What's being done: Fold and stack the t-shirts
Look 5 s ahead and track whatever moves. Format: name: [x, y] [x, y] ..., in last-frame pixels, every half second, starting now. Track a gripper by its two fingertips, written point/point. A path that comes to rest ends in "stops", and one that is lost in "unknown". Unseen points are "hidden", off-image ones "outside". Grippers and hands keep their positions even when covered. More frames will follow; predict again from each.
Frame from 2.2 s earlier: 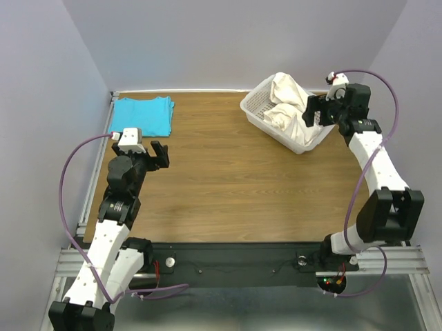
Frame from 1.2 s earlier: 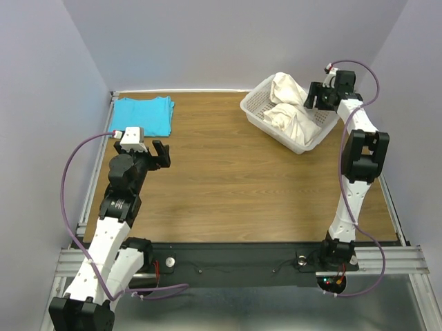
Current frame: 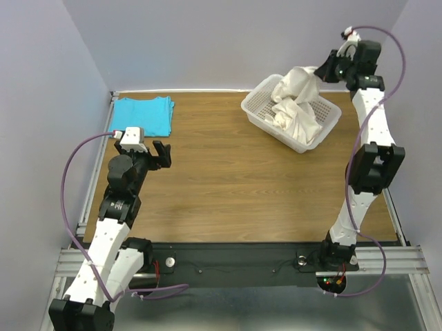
white t-shirt: [296, 105] [303, 94] [317, 100] [308, 140] [272, 184] [252, 188] [251, 192] [247, 194] stops
white perforated plastic basket: [291, 112] [291, 112] [291, 112] [291, 112] [291, 112] [291, 112] [291, 112] [291, 112] [295, 113] [313, 114] [335, 115]
robot's left gripper: [145, 144]/[168, 145] [145, 142]/[169, 144] [148, 142]/[171, 145] [156, 141]/[178, 149] stops
robot's right gripper: [316, 71]/[316, 71] [336, 2]/[336, 2] outside outside [232, 75]/[232, 75] [198, 117]/[198, 117] [187, 147]/[192, 135] [240, 134]/[252, 114] [269, 140]/[283, 128] [287, 131]/[289, 130] [310, 122]/[312, 122]

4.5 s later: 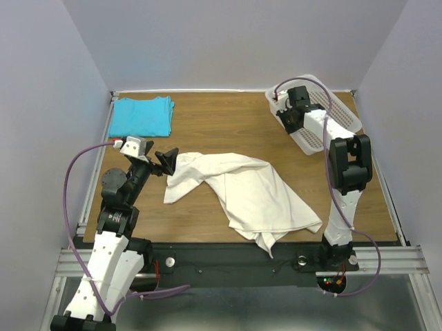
white perforated plastic basket: [313, 114] [335, 115] [354, 114] [352, 115] stops
robot's left gripper: [153, 141]/[177, 148] [154, 141]/[177, 148] [154, 141]/[177, 148] [154, 141]/[177, 148] [169, 148]/[188, 156] [166, 168]/[183, 163] [160, 192]/[175, 182] [170, 190]/[175, 187] [176, 182]/[176, 182] [173, 175]/[173, 175] [173, 175]/[173, 175]
robot's right gripper: [287, 131]/[289, 130] [310, 122]/[312, 122] [318, 120]/[321, 120] [310, 121]/[326, 117] [282, 127]/[293, 110] [277, 178]/[285, 163] [281, 189]/[291, 174] [280, 193]/[288, 183] [257, 208]/[256, 191] [232, 234]/[229, 222] [230, 227]/[229, 221]

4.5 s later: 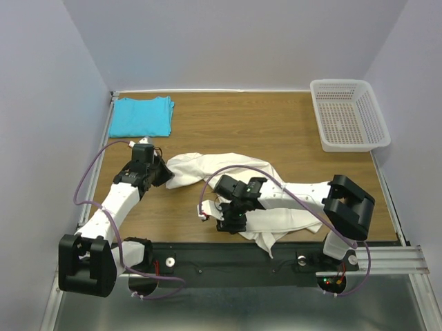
white t-shirt: [249, 194] [249, 194] [249, 194] [248, 194] [244, 185] [240, 176] [237, 161] [229, 140] [223, 131] [225, 125] [228, 134]
robot's left gripper: [173, 175]/[173, 175] [173, 175]/[173, 175] [170, 174]/[170, 174] [163, 166]/[163, 166] [139, 151]/[139, 151] [138, 154]/[138, 154] [134, 131]/[134, 131] [115, 104]/[115, 104] [119, 104]/[119, 104] [150, 67]/[150, 67] [133, 13]/[133, 13]
robot's right gripper: [232, 233]/[229, 222] [230, 226]/[229, 222] [228, 217]/[228, 217] [255, 164]/[255, 164] [295, 126]/[296, 126] [311, 111]/[311, 111] [321, 78]/[322, 78] [340, 56]/[341, 56] [340, 56]/[341, 56] [316, 40]/[317, 40] outside

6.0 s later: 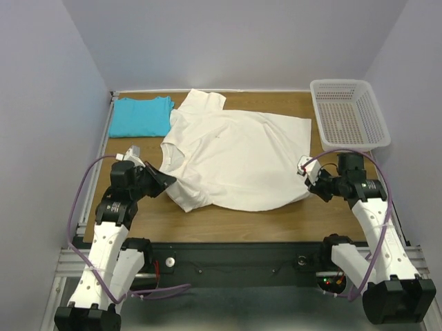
white t-shirt: [233, 154] [232, 158] [230, 165] [230, 165] [230, 165] [228, 166] [221, 168] [221, 169] [221, 169] [226, 171] [238, 178]
robot's left gripper: [174, 179]/[174, 179] [172, 195]/[174, 194] [154, 170]/[170, 162] [162, 135]/[176, 130] [167, 131]/[177, 129] [174, 130]/[174, 130] [159, 126]/[159, 126] [154, 148]/[160, 146] [142, 141]/[157, 135] [165, 185]/[176, 177] [169, 192]/[180, 184]
robot's right gripper: [310, 189]/[310, 189] [312, 207]/[316, 195] [299, 188]/[310, 172] [290, 167]/[303, 161] [292, 172]/[306, 166] [296, 172]/[310, 167] [298, 173]/[312, 168] [292, 181]/[303, 175] [298, 185]/[306, 179] [305, 198]/[305, 198] [323, 214]/[325, 211]

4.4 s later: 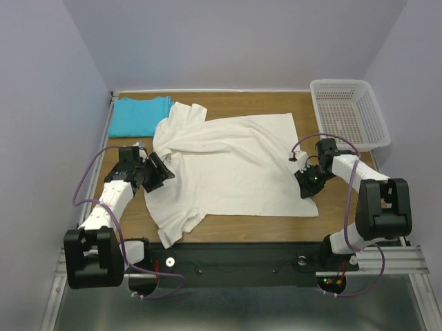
white t-shirt: [221, 169] [238, 177] stops
robot's left gripper: [163, 183]/[174, 175] [171, 196]/[182, 188] [160, 145]/[174, 142] [167, 128]/[178, 126] [174, 132]/[184, 132] [173, 127]/[184, 127] [175, 127]/[185, 127] [181, 115]/[191, 114] [188, 107]/[196, 103] [189, 108]/[195, 105] [193, 110]/[197, 108]
robot's right gripper: [302, 197]/[303, 196] [320, 212]/[320, 212] [308, 168]/[320, 154] [290, 151]/[302, 145] [291, 144]/[304, 139] stops

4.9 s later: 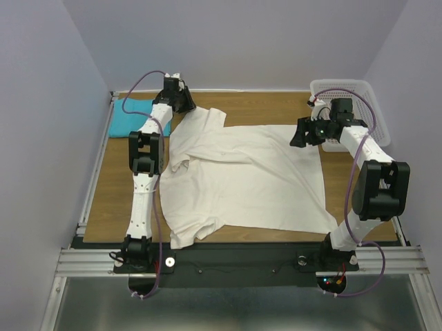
white t-shirt: [239, 179] [239, 179] [239, 178] [238, 176] [238, 177] [236, 177] [236, 177] [236, 177] [235, 172] [234, 164] [233, 157]
robot's left gripper: [191, 109]/[196, 108] [196, 110]/[196, 110] [192, 102]/[192, 102] [178, 101]/[178, 101] [169, 111]/[169, 111] [160, 117]/[160, 117] [160, 116]/[160, 116] [161, 116]/[161, 116] [162, 116]/[162, 116] [159, 89]/[159, 89] [159, 83]/[159, 83]
robot's right gripper: [291, 144]/[303, 141] [292, 143]/[304, 140] [292, 143]/[304, 140] [291, 127]/[302, 126] [289, 122]/[299, 121] [290, 117]/[301, 116] [290, 119]/[299, 118] [291, 120]/[297, 120] [290, 120]/[290, 120] [294, 96]/[294, 96] [305, 86]/[305, 86]

